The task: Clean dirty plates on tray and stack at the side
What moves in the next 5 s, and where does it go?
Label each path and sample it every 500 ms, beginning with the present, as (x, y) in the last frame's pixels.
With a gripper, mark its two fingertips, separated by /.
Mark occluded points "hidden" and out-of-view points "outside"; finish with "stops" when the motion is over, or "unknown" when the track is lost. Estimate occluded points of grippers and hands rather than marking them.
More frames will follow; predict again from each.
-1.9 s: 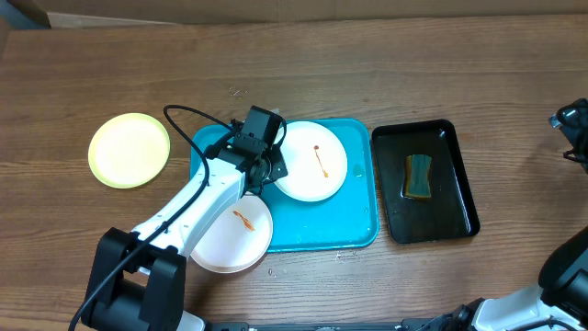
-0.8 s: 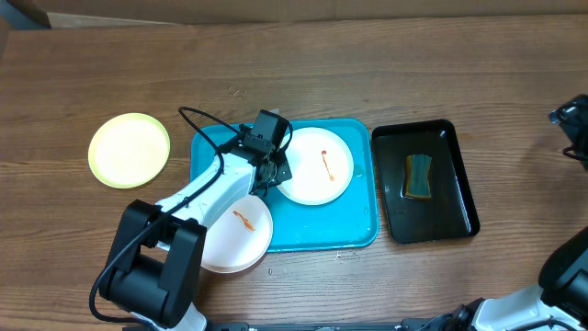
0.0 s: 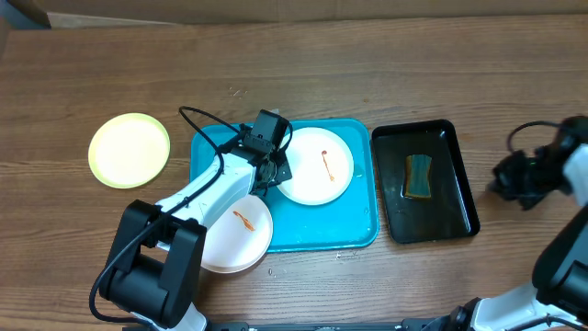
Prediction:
robot's left gripper: (272, 174)/(272, 174) (272, 174)/(272, 173) (271, 172)/(278, 171) (266, 177)/(279, 175) (264, 168)/(279, 166) (265, 170)/(282, 169) (265, 168)/(283, 166) (270, 170)/(285, 169) (270, 168)/(288, 166) (278, 162)/(278, 162) (268, 160)/(272, 159)
robot's right gripper: (488, 188)/(488, 188) (463, 193)/(463, 193) (473, 161)/(479, 166) (452, 123)/(464, 128) (410, 166)/(433, 171) (402, 187)/(420, 190) (396, 189)/(427, 195) (398, 173)/(420, 177) (407, 171)/(409, 171) (414, 172)/(415, 172) (421, 170)/(421, 170)

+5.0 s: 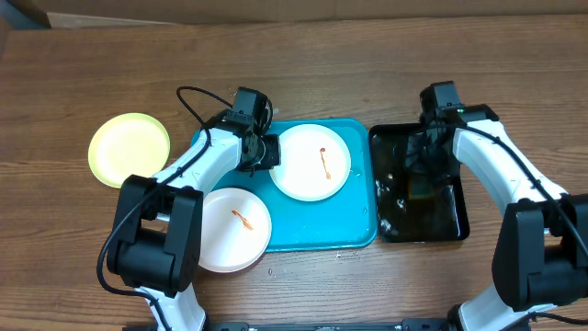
green and yellow sponge: (421, 178) (422, 177) (419, 183) (418, 184) (420, 191) (422, 176) (415, 175) (384, 169) (353, 163) (333, 160) (328, 161)
robot's right gripper: (421, 170)/(421, 170) (424, 169)/(424, 169) (410, 175)/(435, 179) (409, 180)/(429, 184) (422, 189)/(422, 189) (425, 174)/(425, 174) (416, 173)/(416, 173) (361, 150)/(362, 150) (331, 145)/(331, 145) (334, 158)/(334, 158) (328, 158)/(329, 158)

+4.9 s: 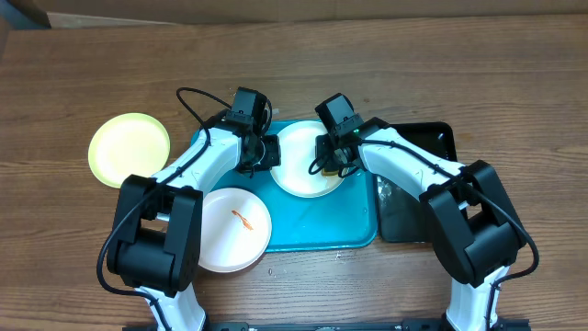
green and yellow sponge: (331, 160) (316, 165) (322, 131) (319, 148) (319, 154) (320, 157) (319, 159) (312, 165) (310, 153) (398, 142) (407, 169)
robot's right gripper: (330, 157)/(330, 157) (313, 164)/(313, 164) (324, 132)/(324, 132) (321, 148)/(321, 148) (301, 159)/(319, 158) (306, 157)/(324, 154) (325, 152)/(329, 152) (320, 158)/(323, 158) (307, 152)/(307, 152) (397, 141)/(398, 141) (411, 173)/(415, 174)

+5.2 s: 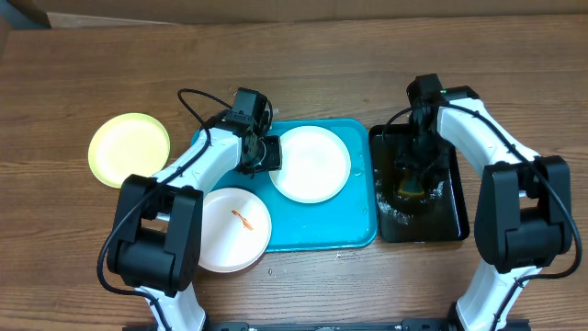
white plate: (310, 164) (311, 162) (309, 150) (307, 132) (336, 103) (419, 132) (438, 118) (412, 134) (324, 115) (134, 118) (114, 146)
robot's left gripper: (265, 164)/(280, 161) (274, 163)/(275, 163) (270, 148)/(270, 148) (268, 126)/(268, 126) (295, 93)/(295, 93) (373, 111)/(374, 111) (400, 109)/(401, 109) (382, 134)/(382, 134) (280, 105)/(280, 105) (97, 147)/(98, 147) (88, 176)/(89, 175)
robot's right gripper: (402, 170)/(423, 173) (448, 115)/(488, 135) (497, 120)/(533, 148) stops

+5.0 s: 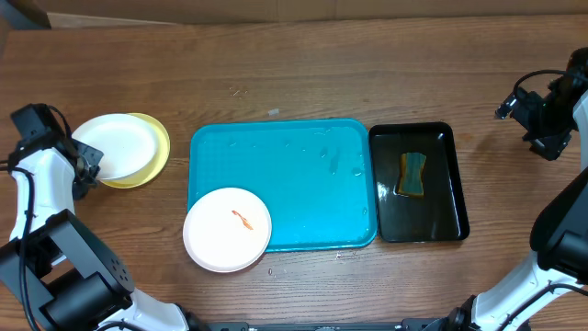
white plate: (114, 146) (128, 150) stops
pinkish-white plate with sauce streak: (227, 230) (227, 230) (227, 230) (227, 230) (227, 230) (228, 219) (257, 200) (290, 191) (303, 191) stops
robot's left gripper: (88, 176)/(89, 175) (134, 190)/(150, 168) (191, 207)/(203, 198) (170, 233)/(182, 225) (179, 242)/(188, 235) (186, 248)/(191, 244) (213, 211)/(214, 211) (255, 190)/(255, 190) (241, 184)/(260, 180) (260, 186)/(270, 185) (257, 189)/(265, 189)

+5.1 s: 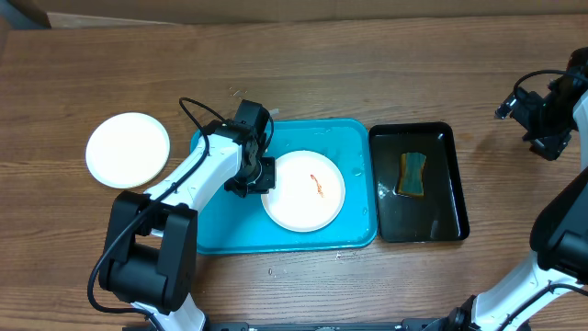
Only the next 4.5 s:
pinkish-white plate with sauce streak: (302, 191) (307, 185) stops
robot's left gripper: (257, 189)/(264, 189) (266, 183)/(266, 183) (265, 173)/(275, 171) stops
robot's right gripper: (496, 119)/(531, 148) (496, 119)/(531, 148) (496, 119)/(531, 148) (497, 119)/(532, 147) (477, 121)/(500, 140) (425, 149)/(456, 159) (395, 179)/(422, 182) (412, 192)/(413, 192) (403, 176)/(435, 181) (403, 176)/(434, 182)

